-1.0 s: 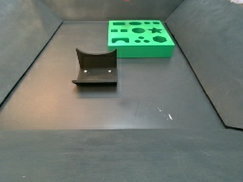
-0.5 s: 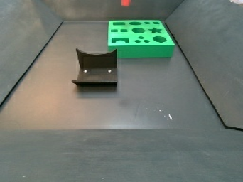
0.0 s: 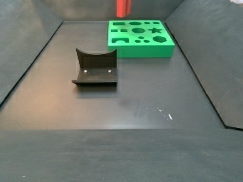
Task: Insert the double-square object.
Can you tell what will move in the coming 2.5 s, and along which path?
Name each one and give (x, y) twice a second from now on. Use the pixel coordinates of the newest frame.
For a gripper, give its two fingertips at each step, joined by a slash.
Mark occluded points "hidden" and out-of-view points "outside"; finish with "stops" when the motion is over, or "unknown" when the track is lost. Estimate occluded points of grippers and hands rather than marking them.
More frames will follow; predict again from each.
red double-square peg: (123, 8) (119, 10) (118, 11) (118, 13) (120, 15) (122, 16)
gripper: outside outside outside outside (121, 2)/(121, 0) (122, 10)/(122, 7)

